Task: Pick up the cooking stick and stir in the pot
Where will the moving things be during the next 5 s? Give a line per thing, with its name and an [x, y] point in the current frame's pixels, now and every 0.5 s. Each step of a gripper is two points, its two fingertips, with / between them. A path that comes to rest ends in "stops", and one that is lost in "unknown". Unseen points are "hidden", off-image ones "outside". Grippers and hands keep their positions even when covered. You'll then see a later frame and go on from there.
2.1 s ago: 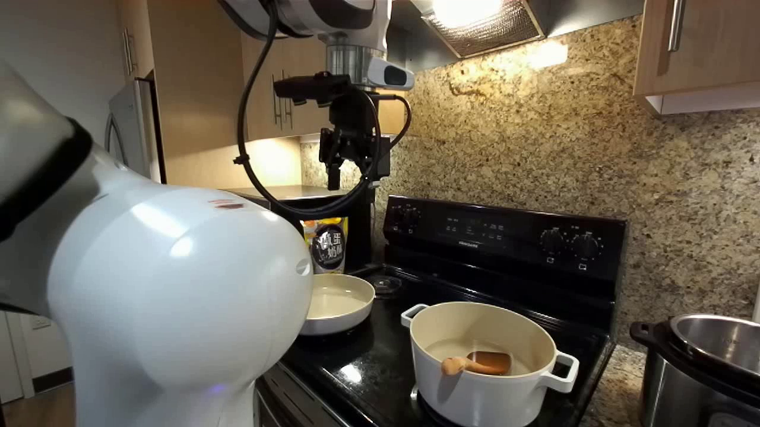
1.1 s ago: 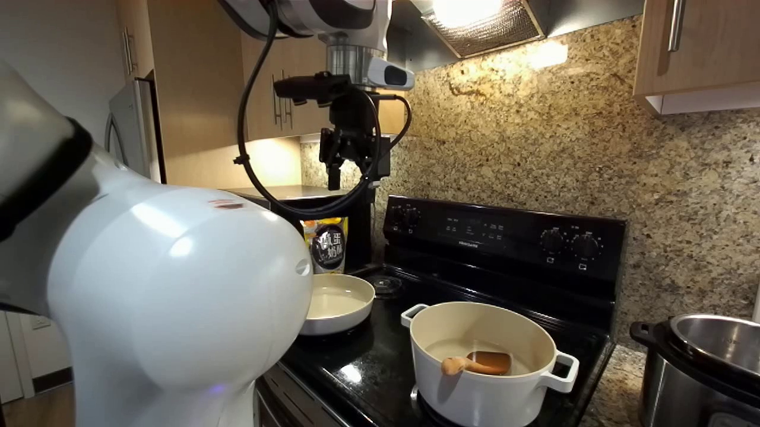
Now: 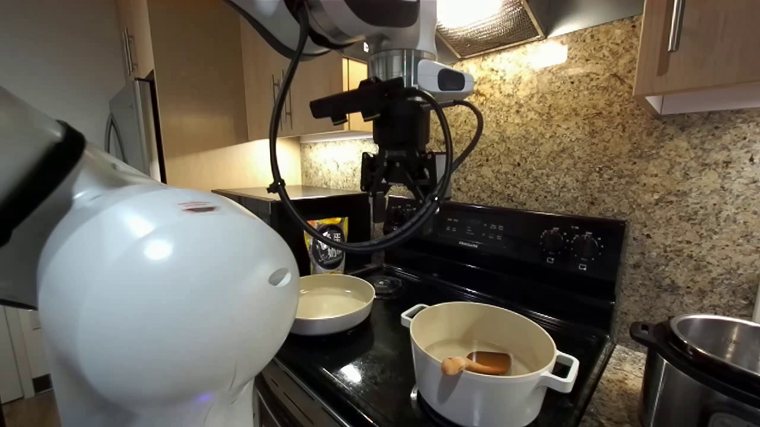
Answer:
wooden spoon: [479, 364] [479, 364] [479, 364] [479, 364] [479, 364] [479, 364] [479, 364] [479, 365] [480, 367] [474, 360] [468, 351]
gripper: [424, 233]/[382, 223] [427, 245]/[384, 231] [432, 263]/[390, 247] [459, 304]/[413, 279] [463, 361]/[413, 328] [460, 395]/[411, 358] [467, 386]/[433, 363] [462, 380]/[445, 369] [460, 377]/[443, 367] [456, 359]/[437, 351] [453, 320]/[436, 316]

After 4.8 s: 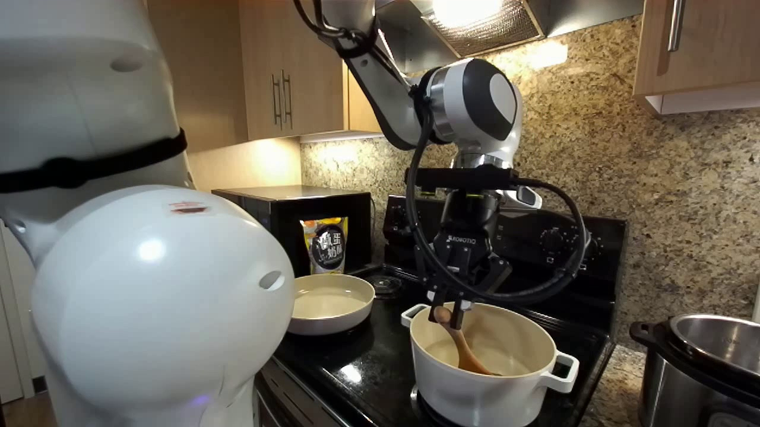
gripper: [455, 330]/[437, 324] [451, 322]/[435, 318] [454, 317]/[439, 313] [464, 313]/[451, 309] [442, 317]/[424, 308] [430, 337]/[394, 315] [418, 363]/[385, 340] [405, 369]/[392, 359] [404, 366]/[395, 359] [413, 346]/[404, 340] [433, 325]/[423, 319]

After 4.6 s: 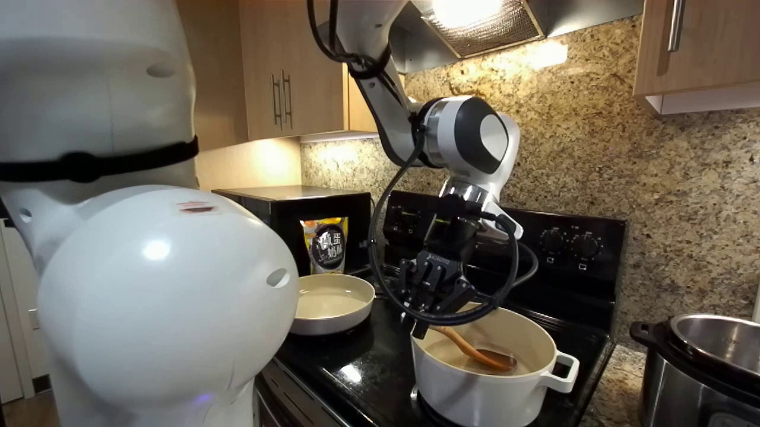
wooden spoon: [465, 346] [473, 345] [476, 346] [478, 348] [457, 346] [444, 343] [455, 342] [470, 344] [469, 346] [456, 343] [442, 341]
gripper: [417, 339]/[407, 333] [436, 327]/[426, 321] [428, 342]/[418, 336] [431, 339]/[422, 333] [417, 323]/[406, 318] [397, 324]/[387, 320] [413, 332]/[402, 327] [442, 331]/[431, 326] [435, 327]/[423, 322] [408, 315]/[396, 312] [407, 317]/[395, 314]

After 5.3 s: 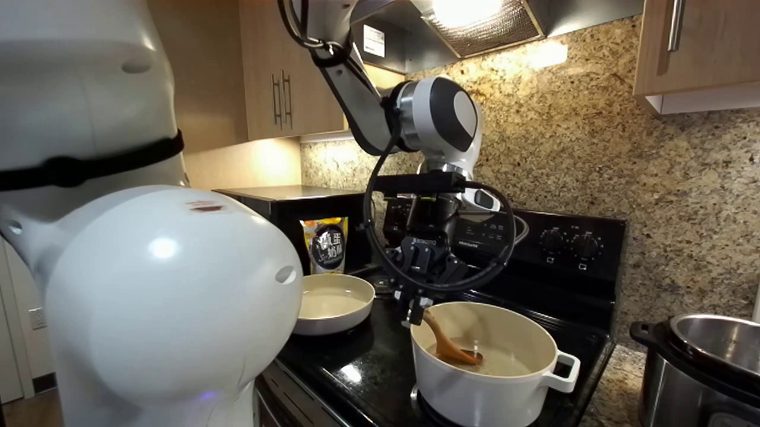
wooden spoon: [444, 340] [462, 342] [482, 344] [475, 360] stops
gripper: [415, 324]/[403, 321] [436, 339]/[425, 336] [467, 336]/[455, 332] [452, 328]/[439, 325] [419, 311]/[406, 309] [419, 308]/[399, 305] [423, 327]/[381, 313] [453, 354]/[406, 331] [466, 363]/[424, 339] [451, 377]/[432, 365] [448, 368]/[435, 360]

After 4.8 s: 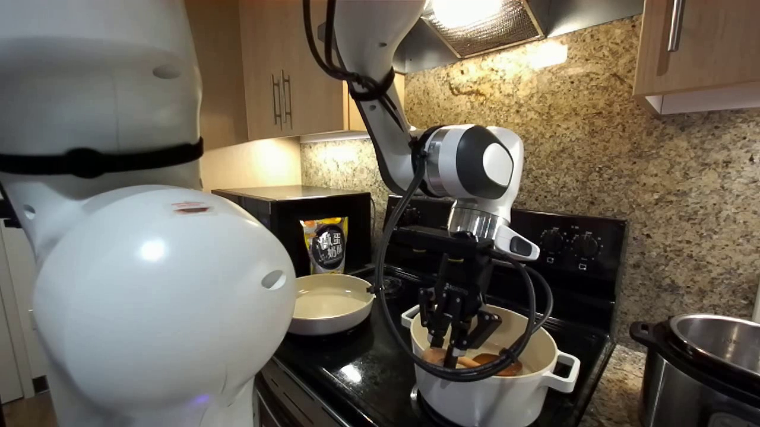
wooden spoon: [476, 362] [474, 355] [480, 344] [476, 354] [475, 351] [475, 347] [481, 350] [483, 353] [448, 346] [456, 344] [471, 347]
gripper: [448, 373]/[435, 365] [448, 354]/[434, 348] [459, 334]/[445, 328] [456, 349]/[442, 343] [451, 339]/[439, 334] [455, 333]/[443, 327] [468, 334]/[455, 329] [466, 338]/[452, 333] [424, 330]/[410, 326] [440, 328]/[426, 324] [456, 334]/[442, 330]

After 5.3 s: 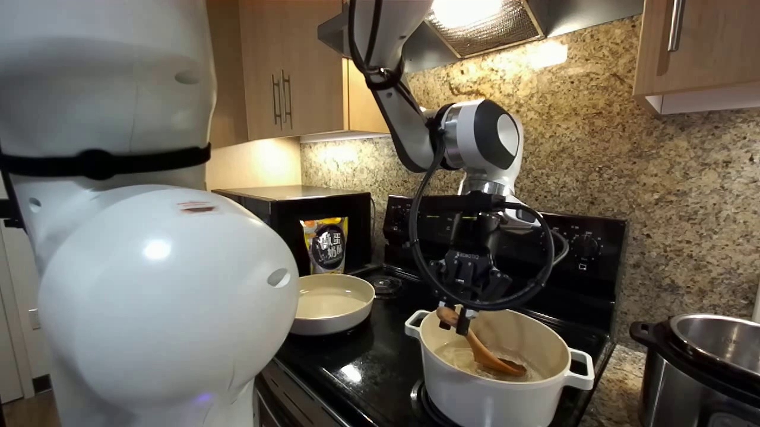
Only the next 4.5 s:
wooden spoon: [481, 349] [460, 351] [457, 350] [468, 349] [478, 352] [460, 351] [442, 345] [445, 345] [452, 349] [450, 351]
gripper: [462, 335]/[448, 330] [441, 336]/[427, 331] [431, 332]/[417, 328] [449, 333]/[435, 329] [465, 339]/[451, 334] [439, 334]/[426, 329] [422, 324]/[408, 319] [427, 324]/[413, 319] [436, 329]/[422, 324] [434, 334]/[420, 328]

